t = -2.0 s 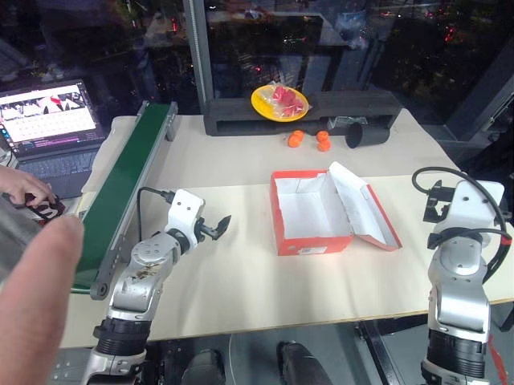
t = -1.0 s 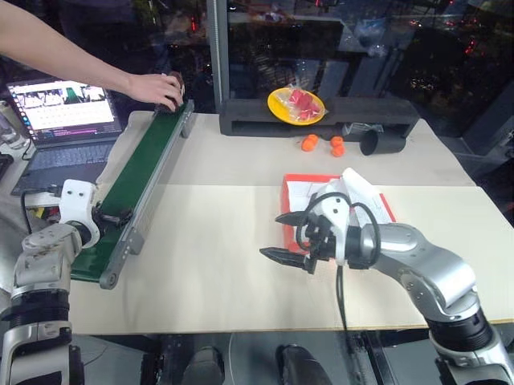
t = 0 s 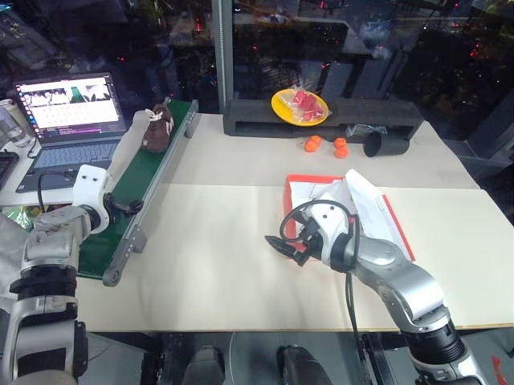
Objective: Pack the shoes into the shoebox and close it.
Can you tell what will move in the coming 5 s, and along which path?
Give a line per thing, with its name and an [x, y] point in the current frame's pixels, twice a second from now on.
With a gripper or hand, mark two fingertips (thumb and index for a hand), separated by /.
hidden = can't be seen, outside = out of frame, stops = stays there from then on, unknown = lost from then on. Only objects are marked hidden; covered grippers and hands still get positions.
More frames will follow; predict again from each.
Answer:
brown shoe with pink stripes: [158, 129] [145, 150] [131, 173] [132, 184] [134, 184] [193, 116] [260, 133] [285, 143] [320, 173] [337, 214] [331, 222]
left gripper: [143, 202]/[132, 201] [141, 196]/[128, 192] [132, 193]/[121, 182] [133, 202]/[123, 190] [133, 201]/[124, 190] [194, 136]/[184, 129] [257, 153]/[249, 149] [280, 162]/[272, 158] [282, 201]/[272, 190] [279, 220]/[269, 206] [271, 208]/[260, 195]
right gripper: [264, 237]/[289, 214] [267, 234]/[292, 212] [267, 233]/[292, 211] [268, 230]/[293, 209] [271, 227]/[295, 207] [274, 128]/[281, 122] [273, 118]/[280, 124] [283, 127]/[288, 134] [315, 163]/[320, 161] [334, 185]/[339, 177] [340, 143]/[347, 134]

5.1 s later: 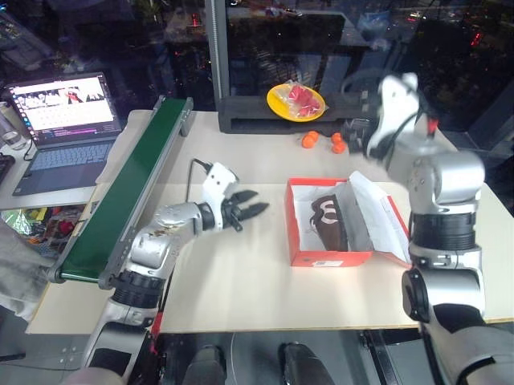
brown shoe with pink stripes: hidden [72, 51] [172, 103] [166, 119] [155, 139] [141, 162] [142, 168] [218, 154] [270, 150] [280, 152] [307, 134]
red shoebox with hinged lid: [346, 222] [352, 225] [352, 225] [352, 225] [352, 225] [352, 225] [358, 228] [353, 226] [348, 224] stops
left gripper: [269, 205]/[258, 192] [175, 164]/[165, 164] [168, 187]/[157, 184] [161, 188]/[149, 184] [153, 183]/[141, 179] [148, 188]/[135, 176] [151, 189]/[139, 178] [223, 177]/[208, 165] [275, 173]/[258, 161] [279, 183]/[261, 168] [277, 207]/[259, 184]
right gripper: [341, 132]/[349, 122] [257, 223]/[276, 200] [261, 248]/[282, 225] [257, 260]/[274, 233] [259, 259]/[277, 233] [260, 255]/[279, 231] [262, 244]/[283, 221] [273, 187]/[286, 175] [280, 151]/[286, 146] [285, 149]/[291, 145] [316, 130]/[321, 126]
hand on the right: outside [71, 49]/[88, 63] [177, 86]/[191, 95] outside outside outside outside outside outside outside outside

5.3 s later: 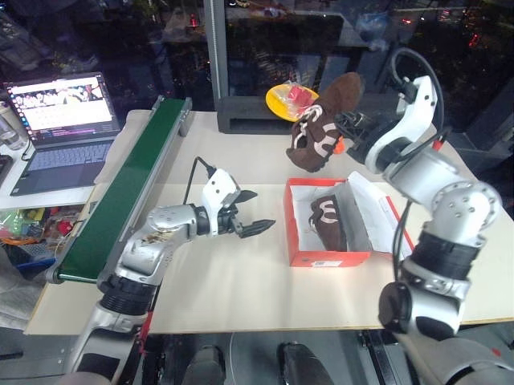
brown shoe with pink stripes: [324, 123] [318, 203] [314, 226] [314, 228] [314, 228] [314, 228] [315, 228] [312, 228] [310, 226] hidden hidden
red shoebox with hinged lid: [346, 223] [347, 224] [348, 225] [348, 225] [348, 225] [347, 225] [346, 223] [341, 222] [346, 205] [330, 214] [327, 219]
left gripper: [275, 221]/[258, 194] [271, 236]/[259, 204] [273, 238]/[261, 205] [275, 241]/[263, 208] [277, 244]/[265, 212] [279, 246]/[267, 214] [281, 244]/[269, 212] [283, 241]/[271, 210] stops
right gripper: [334, 120]/[339, 115] [323, 195]/[327, 187] [307, 224]/[308, 212] [330, 249]/[336, 241] [364, 276]/[375, 273] [384, 273]/[391, 268] [392, 268]/[397, 263] [395, 254]/[400, 249] [408, 216]/[421, 205] [358, 196]/[365, 190] [331, 223]/[334, 216]
hand on the left: outside outside outside outside outside outside [143, 263]/[0, 277] [201, 252]/[51, 227] outside outside outside

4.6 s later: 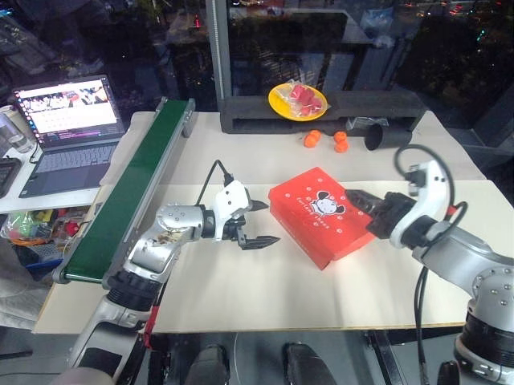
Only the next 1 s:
right gripper: [345, 192]/[350, 189] [328, 230]/[330, 223] [350, 201]/[356, 197]

